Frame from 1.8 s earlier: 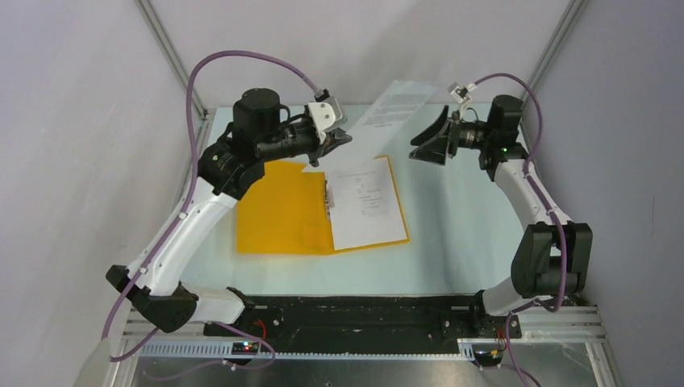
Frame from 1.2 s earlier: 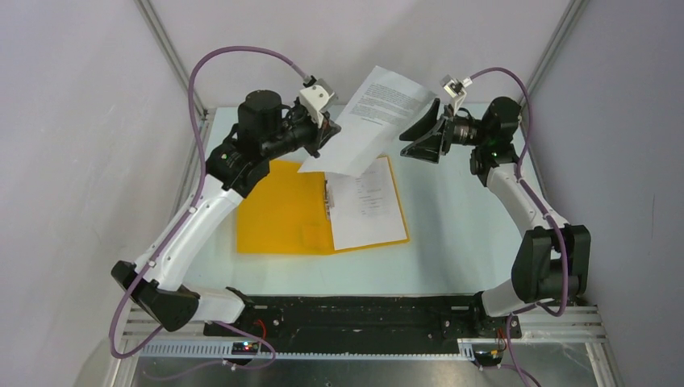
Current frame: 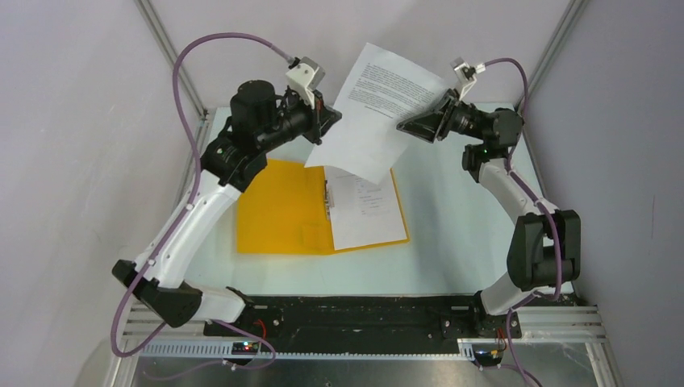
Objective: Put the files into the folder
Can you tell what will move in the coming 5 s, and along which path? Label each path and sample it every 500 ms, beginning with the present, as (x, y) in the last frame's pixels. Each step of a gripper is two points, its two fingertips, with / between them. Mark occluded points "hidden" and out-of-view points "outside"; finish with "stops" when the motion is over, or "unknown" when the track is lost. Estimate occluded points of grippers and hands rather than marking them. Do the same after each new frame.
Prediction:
printed paper sheet: (375, 114) (385, 130) (399, 157) (386, 197) (382, 187) (381, 199) (391, 203) (378, 204) (367, 205) stops
robot's left gripper: (340, 113)/(340, 113) (338, 117)/(342, 119) (286, 139)/(313, 144) (264, 149)/(294, 153) (244, 147)/(277, 150) (239, 146)/(272, 149) (240, 147)/(273, 151) (234, 152)/(268, 156) (231, 157)/(265, 161) stops
robot's right gripper: (398, 123)/(397, 116) (400, 116)/(400, 116) (405, 148)/(405, 148) (389, 182)/(389, 182) (387, 168)/(387, 168) (389, 178)/(389, 178) (405, 184)/(405, 184) (380, 185)/(380, 185) (374, 186)/(374, 186) stops

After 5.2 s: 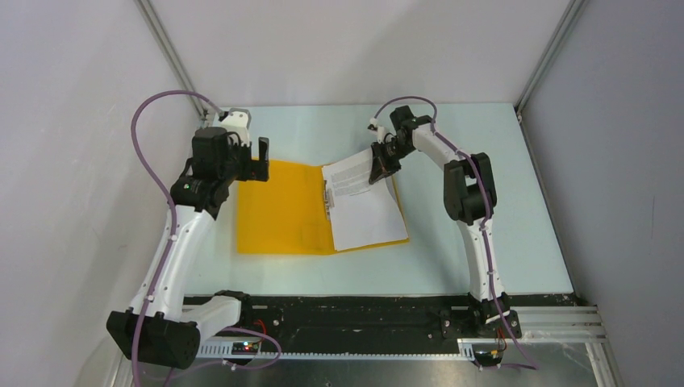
robot's left gripper: (232, 158)/(266, 162) (233, 158)/(267, 162) (235, 159)/(268, 163) (237, 159)/(270, 163) (239, 159)/(272, 163) (239, 159)/(272, 163) (241, 162)/(273, 166) (247, 171)/(278, 172) (285, 182)/(310, 183) (315, 173)/(335, 173) (326, 172)/(342, 171)
robot's right gripper: (370, 183)/(370, 183) (371, 182)/(371, 182) (371, 186)/(371, 186) (372, 185)/(372, 185) (372, 183)/(372, 183) (372, 183)/(372, 183) (368, 181)/(384, 179) (379, 165)/(401, 160) (379, 176)/(379, 176) (372, 198)/(372, 198) (372, 200)/(372, 200)

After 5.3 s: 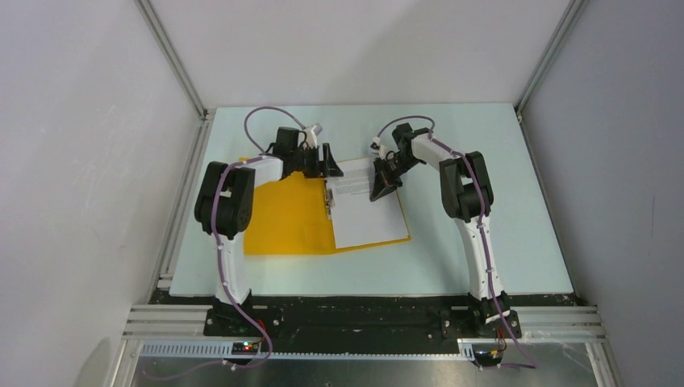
robot's left gripper: (329, 175)/(343, 174) (333, 178)/(344, 177) (334, 187)/(345, 186) (317, 163)/(333, 159) (306, 187)/(316, 183) (314, 190)/(320, 188) (321, 193)/(325, 191) (324, 192)/(324, 192) (322, 190)/(328, 187) (324, 191)/(326, 189) (325, 195)/(326, 194)
robot's right gripper: (372, 200)/(372, 200) (372, 200)/(372, 200) (372, 200)/(372, 200) (369, 192)/(370, 192) (372, 176)/(375, 176) (372, 189)/(376, 189) (370, 190)/(374, 191) (336, 196)/(342, 199) stops

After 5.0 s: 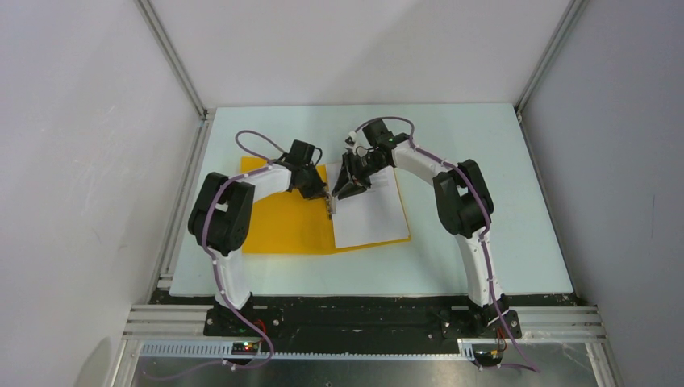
robot's right gripper: (333, 195)/(338, 198) (331, 199)/(336, 202) (331, 196)/(335, 199) (331, 199)/(335, 201) (329, 195)/(333, 198) (327, 195)/(332, 198) (330, 198)/(332, 200) (333, 205)/(335, 206) (335, 208)/(336, 208) stops

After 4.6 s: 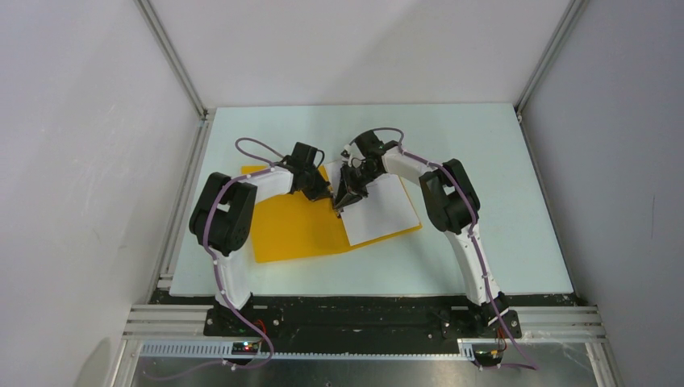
robot's left gripper: (330, 195)/(330, 195) (331, 195)/(331, 195) (331, 195)/(331, 195) (332, 195)/(332, 195) (333, 196)/(333, 196) (333, 196)/(333, 196) (335, 196)/(335, 196) (336, 196)/(336, 196) (334, 198)/(341, 191) (308, 161)/(327, 153) (227, 199)/(249, 180)
robot's right gripper: (334, 208)/(336, 209) (337, 212)/(337, 212) (339, 213)/(339, 213) (341, 214)/(341, 214) (342, 214)/(342, 214) (344, 215)/(344, 215) (344, 216)/(344, 216) (341, 217)/(341, 217) (337, 211)/(342, 214) (354, 186)/(363, 189) (405, 175)/(422, 180)

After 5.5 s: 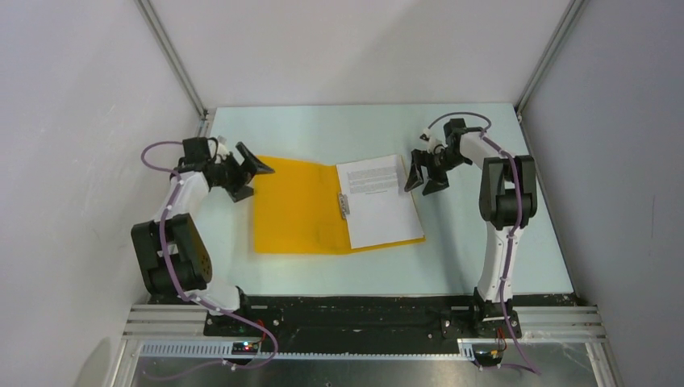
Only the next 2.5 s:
printed paper sheet: (379, 203) (369, 206) (362, 208) (362, 208) hidden hidden
yellow folder: (337, 206) (342, 203) (357, 205) (360, 204) (363, 210) (363, 210)
robot's left gripper: (258, 191)/(273, 172) (290, 164)/(306, 152) (334, 150)/(351, 145) (354, 178)/(374, 174) (358, 185)/(379, 183) (286, 109)/(318, 114)
robot's right gripper: (406, 190)/(422, 194) (379, 198)/(394, 200) (370, 195)/(386, 199) (443, 151)/(458, 163) (466, 156)/(489, 165) (469, 130)/(500, 137)

